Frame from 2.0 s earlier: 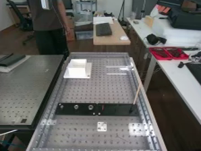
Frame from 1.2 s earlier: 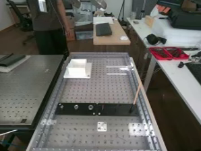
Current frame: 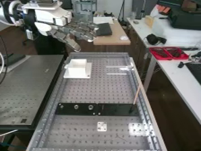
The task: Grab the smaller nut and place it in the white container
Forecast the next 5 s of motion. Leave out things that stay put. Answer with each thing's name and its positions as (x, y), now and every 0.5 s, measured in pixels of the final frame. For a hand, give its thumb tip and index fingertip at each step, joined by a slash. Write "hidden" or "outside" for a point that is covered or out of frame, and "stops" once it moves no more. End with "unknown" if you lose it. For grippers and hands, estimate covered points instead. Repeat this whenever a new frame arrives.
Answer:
white and grey robot hand: (77, 37)/(97, 28) (67, 56)/(86, 46) (59, 73)/(75, 65) (57, 84)/(70, 78) (57, 90)/(69, 85) (58, 97)/(68, 92) (59, 103)/(66, 98) (59, 107)/(66, 103) (60, 108)/(65, 105) stops
black-gloved human hand (left in image): outside outside (35, 17)/(40, 14) (35, 23)/(40, 21) (36, 26)/(42, 24) (38, 29)/(43, 27) (39, 32)/(44, 30) (40, 34)/(45, 33) (41, 35)/(45, 34) stops
bare human hand (right in image): outside outside (54, 37)/(56, 40) (52, 38)/(55, 41) (51, 37)/(54, 40) (50, 37)/(52, 40) (49, 36)/(51, 39) stops

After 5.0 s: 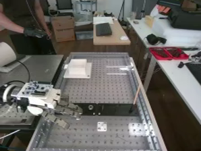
white and grey robot hand: (60, 108)/(64, 106) (60, 108)/(64, 106) (60, 108)/(64, 106) (60, 108)/(64, 106) (60, 108)/(64, 106) (60, 108)/(64, 106) (61, 108)/(64, 106) (62, 106)/(66, 104) (65, 90)/(69, 88) (74, 66)/(77, 64) (77, 60)/(81, 59)
black-gloved human hand (left in image): (42, 35)/(46, 34) (42, 35)/(46, 34) (42, 35)/(46, 35) (42, 36)/(46, 35) (43, 36)/(46, 35) (43, 36)/(47, 35) (43, 35)/(47, 35) (44, 35)/(47, 34) (46, 28)/(49, 27) (51, 20)/(55, 19) (53, 19)/(58, 18)

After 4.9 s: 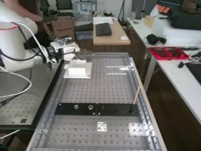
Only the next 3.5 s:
white and grey robot hand: (77, 60)/(81, 59) (78, 61)/(83, 59) (79, 58)/(87, 55) (85, 46)/(96, 39) (87, 42)/(104, 32) (89, 39)/(109, 29) (91, 37)/(113, 27) (93, 35)/(116, 25)
black-gloved human hand (left in image): (53, 19)/(57, 19) (53, 18)/(58, 16) (53, 16)/(59, 14) outside outside outside outside outside
bare human hand (right in image): (49, 36)/(52, 40) outside outside (91, 28)/(96, 27) (89, 25)/(94, 26) outside outside outside

